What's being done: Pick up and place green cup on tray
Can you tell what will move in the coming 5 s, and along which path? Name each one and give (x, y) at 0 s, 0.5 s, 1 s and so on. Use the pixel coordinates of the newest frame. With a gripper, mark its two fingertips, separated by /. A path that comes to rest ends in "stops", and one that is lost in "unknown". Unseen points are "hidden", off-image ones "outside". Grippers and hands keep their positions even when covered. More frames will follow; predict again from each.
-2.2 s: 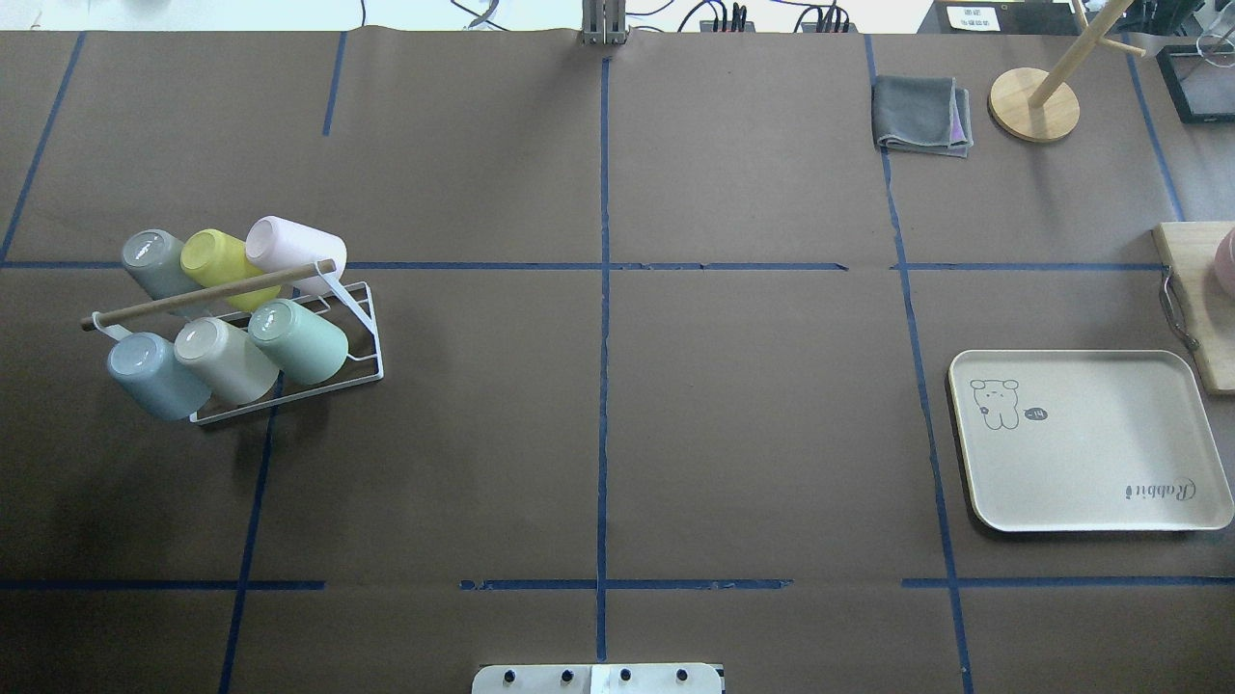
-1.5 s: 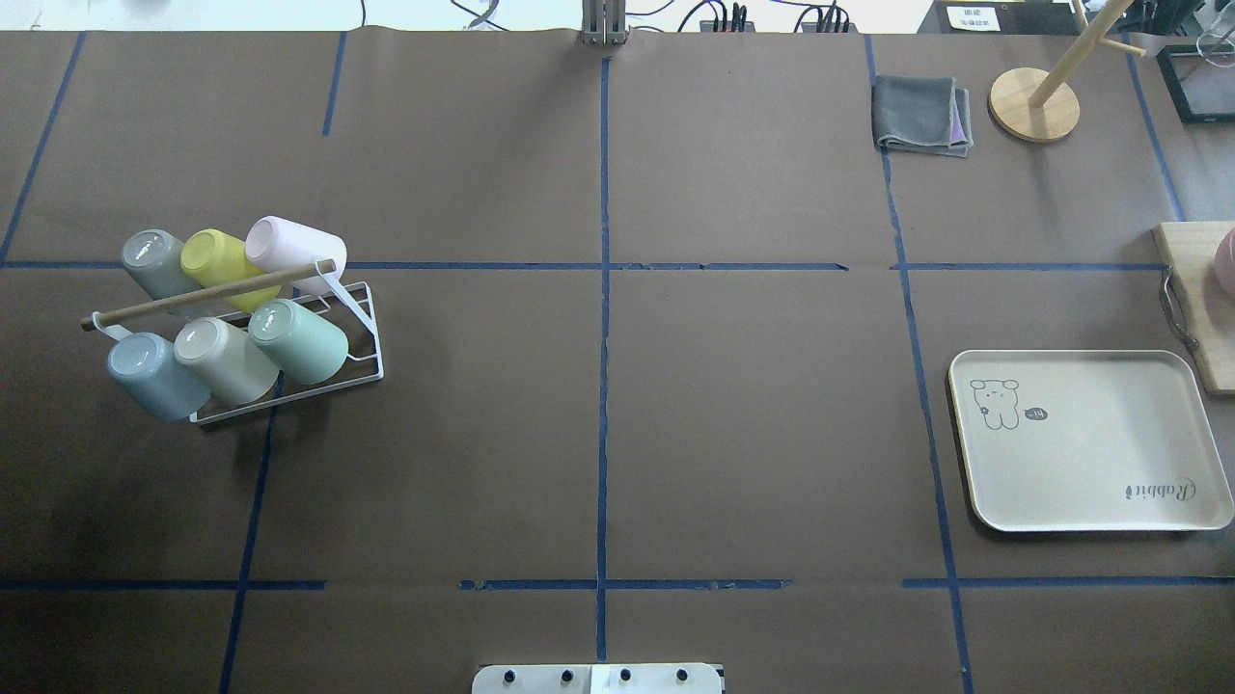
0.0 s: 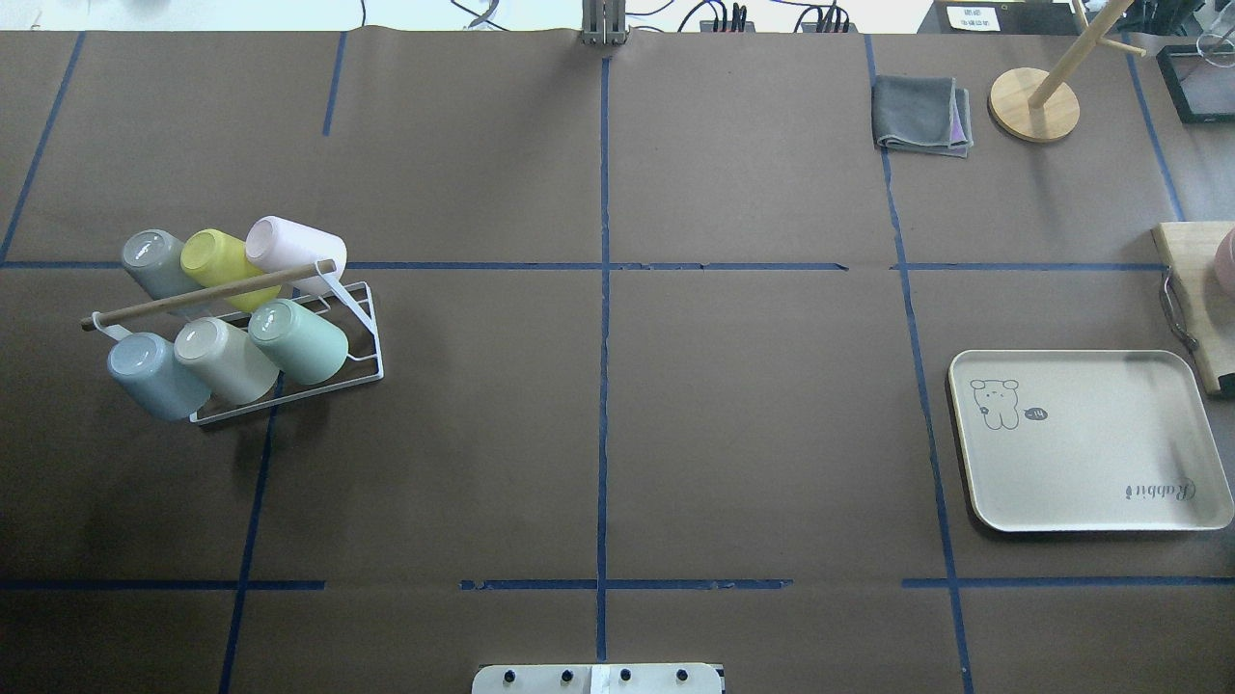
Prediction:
cream rectangular tray: (1090, 440) (1090, 440) (1090, 440) (1090, 440) (1090, 440) (1067, 422) (955, 406) (801, 394) (661, 391) (624, 424) (609, 435)
robot's right gripper: (1225, 385)/outside (1188, 416)/outside (1189, 439)/(1232, 443) (1194, 442)/(1226, 445) (1201, 445)/(1222, 447) (1199, 437)/(1202, 437) (1108, 389)/(1111, 389) (922, 379)/(925, 380) (792, 398)/(795, 399) (751, 431)/(755, 432) (736, 437)/(739, 437)

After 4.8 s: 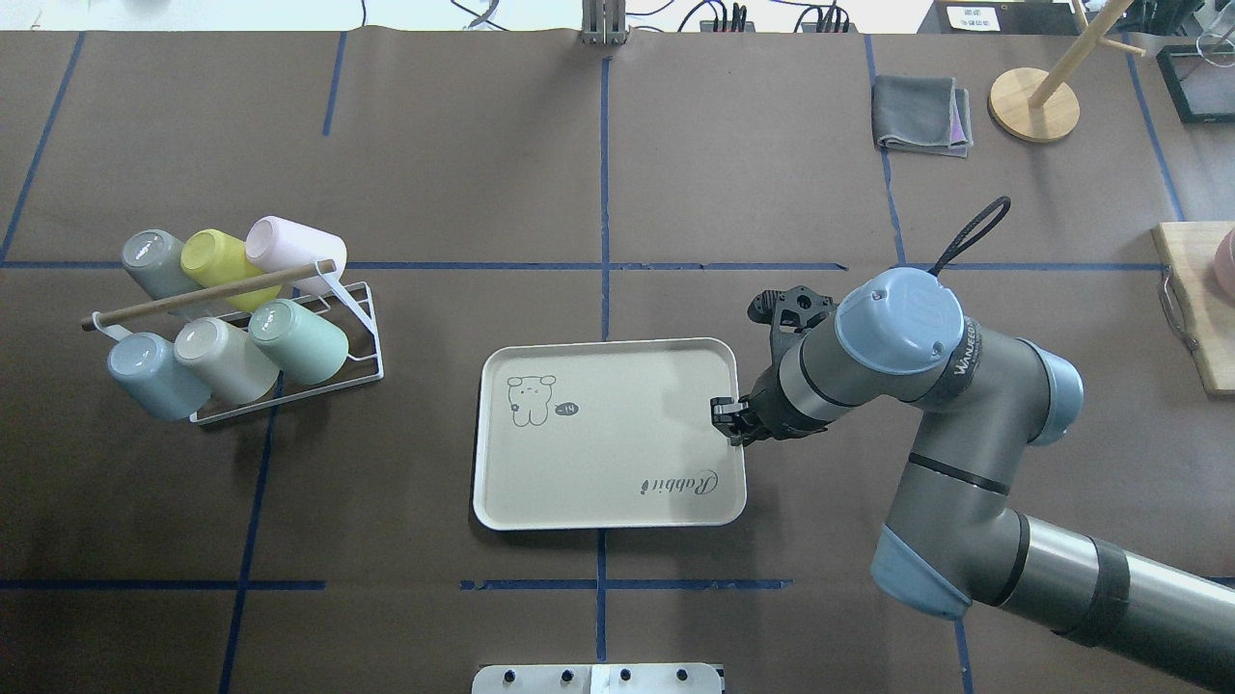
robot's left gripper: outside outside outside outside outside (33, 206)/(90, 275) (209, 248)/(256, 333) (295, 288)/(311, 380) (344, 286)/(335, 369) (356, 303)/(318, 374) (331, 307)/(279, 372)
robot's right gripper: (739, 435)/(742, 435) (736, 438)/(739, 438) (723, 423)/(768, 427) (823, 357)/(893, 370) (961, 345)/(1030, 350) (1033, 339)/(1102, 341) (1066, 338)/(1134, 338) (1083, 346)/(1151, 346) (1089, 348)/(1158, 348) (1095, 346)/(1164, 347) (1106, 345)/(1175, 347)

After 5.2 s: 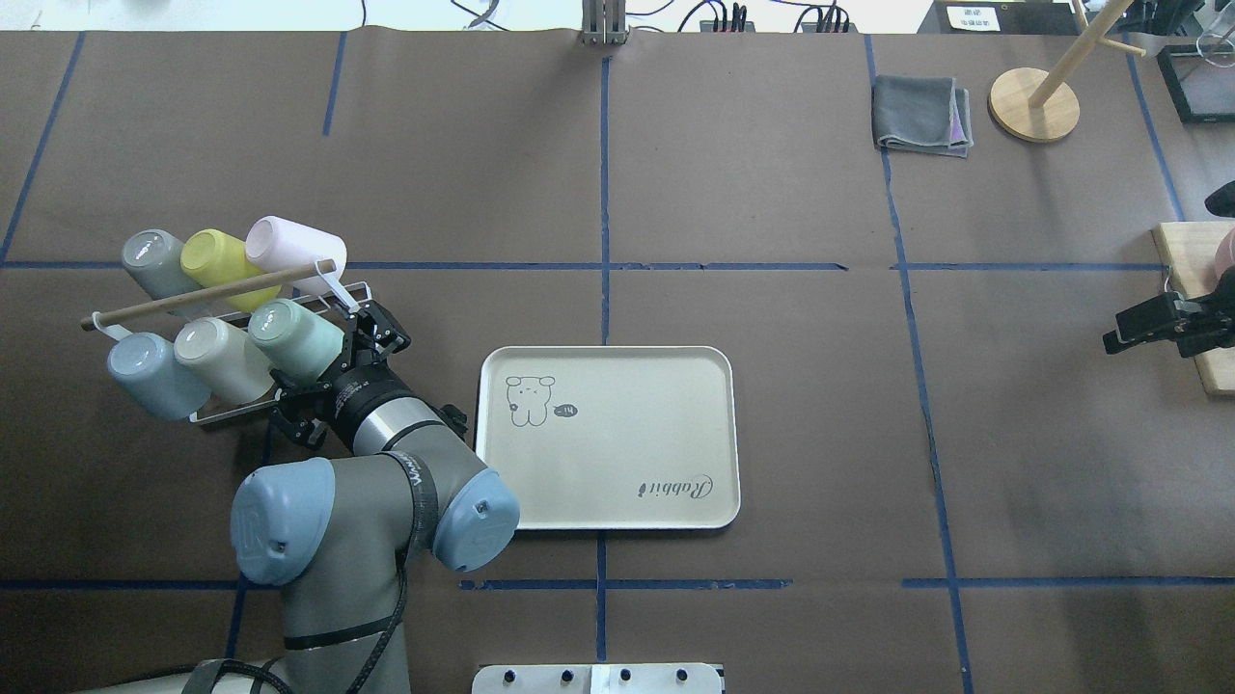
green cup: (299, 341) (299, 341) (299, 341) (299, 341) (299, 341) (299, 341) (298, 338) (296, 335) (291, 330) (262, 315) (232, 299)
robot's left gripper: (336, 310)/(280, 371) (342, 323)/(281, 378) (337, 327)/(277, 381) (337, 323)/(276, 376) (336, 316)/(274, 368) (333, 311)/(272, 364) (329, 310)/(269, 362) (330, 308)/(273, 358) (321, 304)/(276, 346) (304, 284)/(263, 325) (262, 270)/(218, 315)

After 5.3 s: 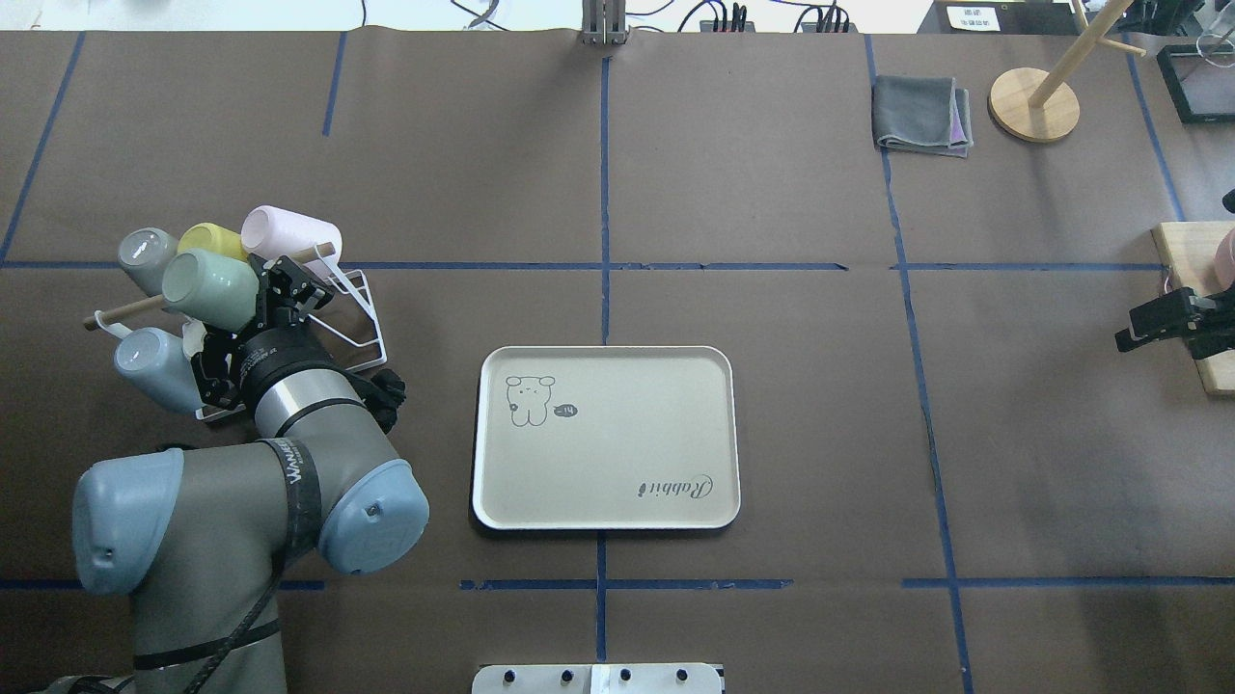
green cup: (212, 289) (281, 288) (350, 287) (470, 289) (528, 301) (543, 335) (576, 379) (609, 389) stops
robot's left gripper: (255, 262)/(212, 310) (270, 259)/(257, 320) (340, 264)/(375, 321) (442, 273)/(501, 304) (508, 285)/(564, 305) (526, 317)/(578, 335) (559, 365)/(609, 385) (591, 373)/(641, 393) (590, 376)/(639, 396) stops
robot's right gripper: (1122, 343)/(1191, 350) (1130, 336)/(1200, 344) (1136, 331)/(1206, 339) (1135, 329)/(1204, 337) (1139, 325)/(1208, 333) (1146, 318)/(1214, 328) stops

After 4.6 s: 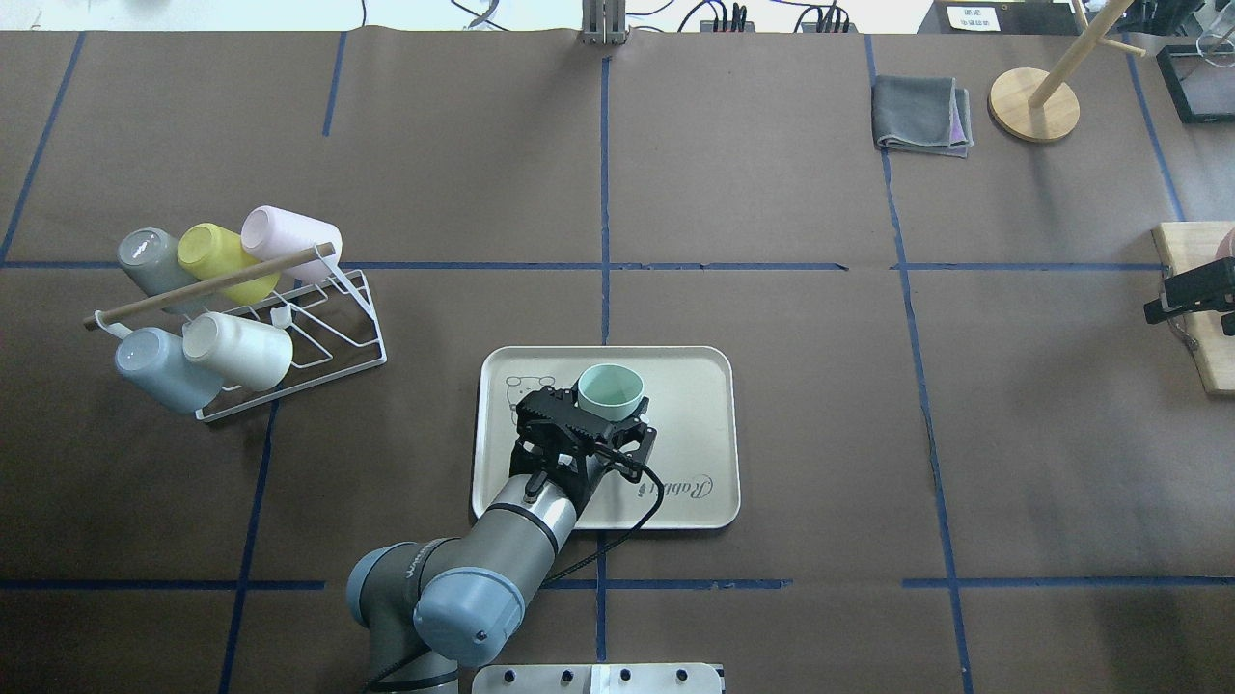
robot's left gripper: (589, 380)/(641, 401) (586, 380)/(645, 404) (586, 380)/(647, 405) (588, 378)/(656, 406) (611, 365)/(683, 400) (608, 315)/(685, 351) (567, 226)/(642, 264) (505, 150)/(583, 189) (376, 108)/(457, 145) (132, 118)/(217, 150) outside
robot's right gripper: (1151, 315)/(1223, 326) (1150, 315)/(1222, 326) (1150, 315)/(1222, 326) (1150, 316)/(1222, 326) (1151, 316)/(1223, 327) (1151, 316)/(1224, 327) (1150, 315)/(1222, 326) (1151, 314)/(1223, 325) (1164, 302)/outside (1199, 288)/outside outside

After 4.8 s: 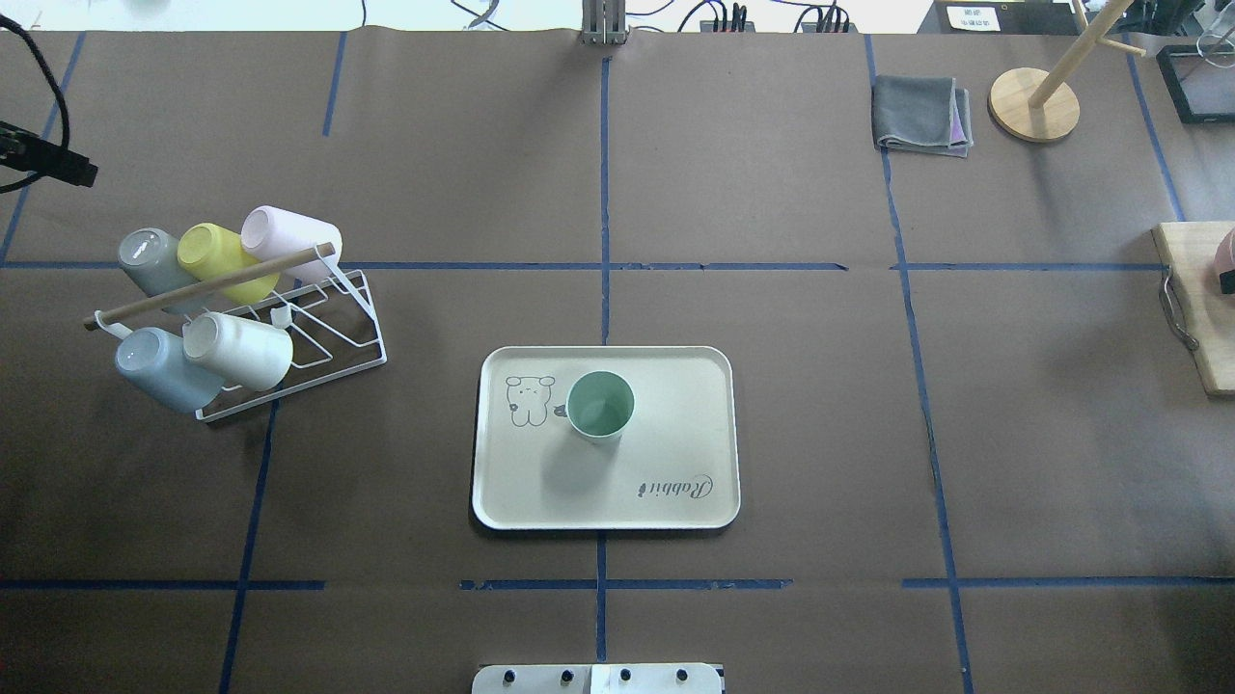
robot's left gripper: (0, 147)/(85, 176) outside outside outside outside outside outside outside outside stops
robot's right gripper: (1228, 286)/outside outside outside outside outside outside outside outside outside outside outside

